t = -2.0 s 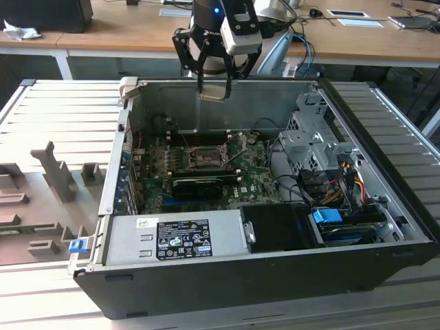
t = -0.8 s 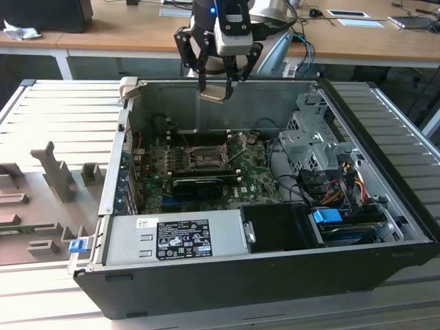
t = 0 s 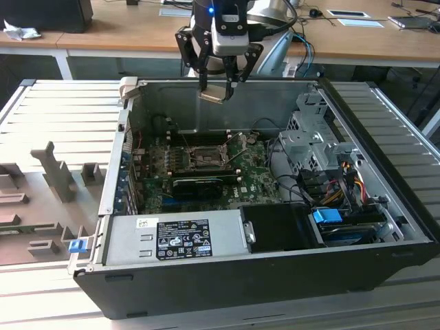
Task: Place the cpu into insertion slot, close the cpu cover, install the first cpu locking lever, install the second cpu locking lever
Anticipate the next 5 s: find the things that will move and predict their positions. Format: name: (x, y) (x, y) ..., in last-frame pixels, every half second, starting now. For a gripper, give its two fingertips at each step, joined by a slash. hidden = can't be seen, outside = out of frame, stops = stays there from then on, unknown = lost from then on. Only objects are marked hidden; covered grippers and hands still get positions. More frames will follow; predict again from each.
gripper: (227, 102)/(204, 95) (227, 102)/(205, 95) (228, 103)/(206, 95) (228, 103)/(207, 95) (228, 104)/(208, 95) (228, 105)/(209, 95) (228, 105)/(210, 95) (228, 108)/(210, 97) (228, 110)/(210, 99) stops

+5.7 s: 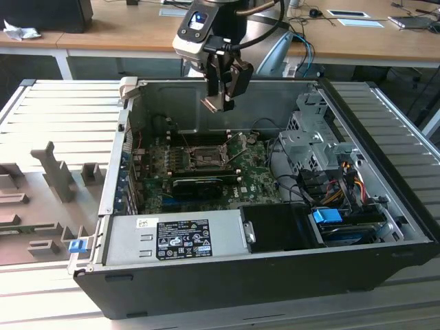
square silver CPU: (217, 102) (216, 103) (215, 104) (216, 105) (217, 105) (217, 107) (217, 108) (217, 110) (216, 112) (216, 114) (216, 116)
gripper: (227, 114)/(213, 102) (225, 115)/(212, 103) (225, 116)/(212, 103) (224, 117)/(213, 104) (224, 118)/(213, 105) (223, 119)/(214, 106) (223, 121)/(215, 107) (223, 123)/(215, 109) (222, 125)/(214, 111) stops

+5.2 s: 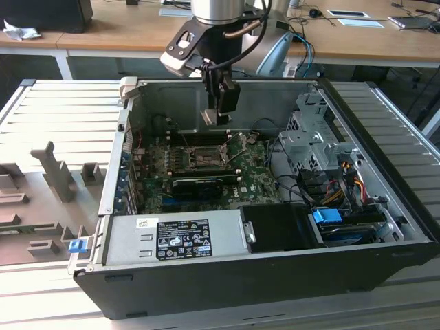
square silver CPU: (216, 116) (216, 118) (216, 119) (216, 120) (216, 122) (216, 123) (216, 124) (216, 125) (215, 128) (214, 133) (213, 137)
gripper: (222, 129)/(214, 115) (222, 130)/(214, 116) (222, 132)/(214, 118) (222, 133)/(214, 119) (221, 134)/(215, 120) (221, 136)/(215, 121) (221, 137)/(215, 123) (221, 138)/(215, 124) (221, 140)/(216, 125) (219, 145)/(215, 130) (218, 149)/(214, 135)

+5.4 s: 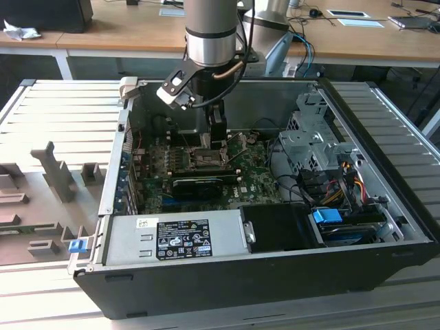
square silver CPU: (212, 140) (212, 142) (212, 145) (212, 147) (211, 149) (210, 151) (208, 153) stops
gripper: (217, 154)/(213, 139) (217, 156)/(213, 141) (216, 158)/(213, 143) (215, 162)/(212, 147) (214, 162)/(211, 148) (212, 164)/(209, 150) (211, 166)/(209, 152) (210, 167)/(208, 153) stops

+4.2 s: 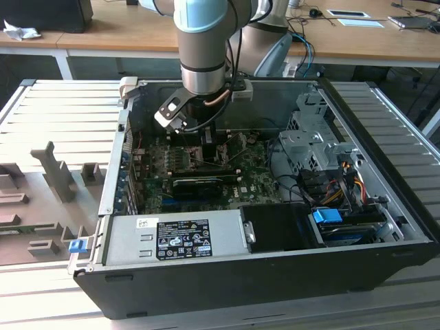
gripper: (210, 169)/(208, 155) (210, 169)/(208, 156) (210, 170)/(208, 156) (210, 170)/(208, 156) (210, 171)/(207, 154) (210, 168)/(207, 153) (209, 163)/(208, 157) (209, 159)/(208, 159) stops

